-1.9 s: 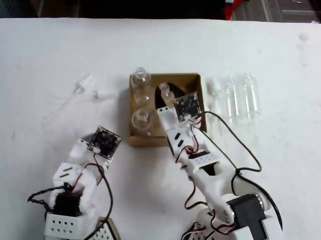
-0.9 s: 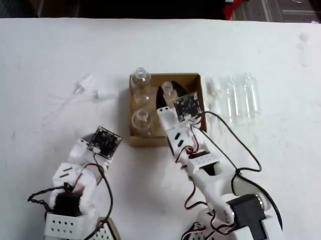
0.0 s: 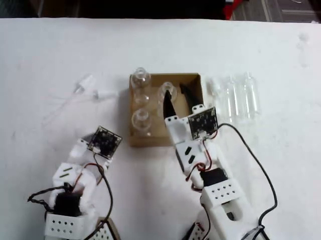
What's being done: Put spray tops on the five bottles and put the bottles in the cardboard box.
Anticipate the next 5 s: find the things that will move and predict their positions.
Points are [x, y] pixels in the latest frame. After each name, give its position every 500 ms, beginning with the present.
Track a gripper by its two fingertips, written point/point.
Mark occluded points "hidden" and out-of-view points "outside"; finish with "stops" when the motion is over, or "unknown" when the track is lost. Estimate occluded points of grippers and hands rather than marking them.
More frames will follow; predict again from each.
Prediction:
left gripper: [103, 133]/[107, 134] [103, 133]/[107, 134] [103, 133]/[107, 134] [103, 133]/[107, 135] [103, 134]/[106, 136] [103, 134]/[106, 136] [107, 123]/[110, 125] [112, 109]/[116, 111] [116, 108]/[120, 110] [121, 111]/[124, 112] [121, 114]/[124, 115]
right gripper: [167, 90]/[181, 83] [193, 86]/[211, 83] [228, 98]/[243, 97] [220, 117]/[233, 117] [220, 117]/[233, 117] [219, 121]/[232, 121] [219, 122]/[232, 122] [219, 122]/[232, 122] [219, 122]/[232, 122] [219, 122]/[232, 122] [224, 122]/[237, 123]

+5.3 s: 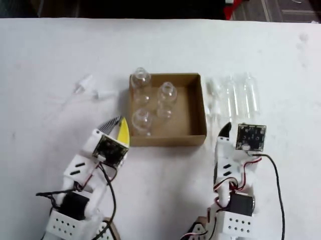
clear plastic bottle: [231, 99] [231, 99] [231, 99] [231, 99] [231, 99] [231, 99] [231, 99] [233, 101] [234, 103] [238, 100] [244, 95]
left gripper: [121, 116]/[124, 117] [122, 117]/[125, 118] [128, 120]/[131, 122] stops
right gripper: [230, 122]/[243, 124] [237, 116]/[251, 116] [242, 100]/[256, 100] [233, 84]/[246, 83] [232, 83]/[245, 83] [234, 83]/[247, 83] [231, 82]/[244, 80] [228, 84]/[239, 82] [227, 85]/[236, 83] [233, 81]/[240, 79] [242, 72]/[250, 72]

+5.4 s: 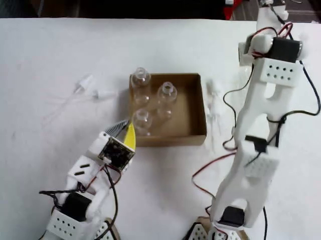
clear plastic bottle: [249, 90] [231, 108] [219, 103] [209, 93] [201, 84] [196, 78] [195, 78] [194, 77] [193, 81] [191, 83] [190, 83]
right gripper: [249, 65]/[257, 65] [228, 81]/[238, 79] [213, 78]/[224, 75] [200, 71]/[212, 67] [190, 64]/[202, 60] [188, 58]/[199, 56] [188, 58]/[199, 56] [189, 58]/[199, 57] [189, 64]/[199, 62] [188, 67]/[198, 65] [187, 67]/[197, 65]

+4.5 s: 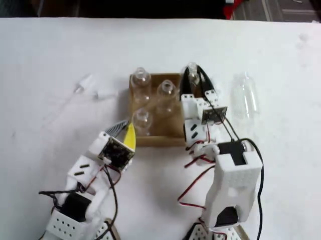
right gripper: [188, 67]/[198, 65] [187, 67]/[197, 65] [187, 68]/[199, 65] [185, 70]/[202, 65] [186, 70]/[203, 66] [191, 72]/[209, 68] [220, 83]/[243, 78] [281, 96]/[307, 99] [310, 117]/[320, 130] [311, 144]/[314, 160] [290, 172]/[299, 183]

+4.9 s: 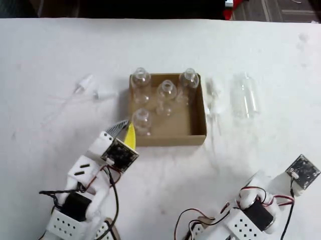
right gripper: [291, 171]/[300, 183] [286, 174]/[295, 185] [282, 176]/[291, 187] [286, 174]/[295, 185] [289, 177]/[297, 189] [287, 176]/[296, 187] [285, 169]/[293, 180] [278, 142]/[287, 149] [272, 114]/[281, 118] [266, 91]/[276, 92] [262, 86]/[273, 88]

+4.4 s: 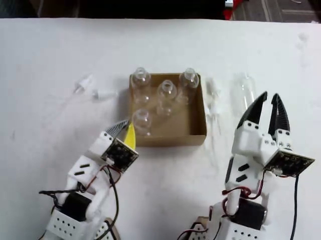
clear plastic bottle: [248, 95] [248, 95] [248, 95] [249, 97] [252, 101] [255, 105] [256, 109] [254, 111] [253, 113] [252, 113] [258, 108]
right gripper: [266, 91]/[276, 93] [262, 87]/[273, 89] [259, 82]/[270, 85] [256, 81]/[268, 83] [255, 84]/[267, 84] [254, 87]/[266, 86] [252, 91]/[262, 87] [246, 94]/[257, 90] [242, 97]/[251, 92] [241, 98]/[248, 94] [248, 91]/[255, 86]

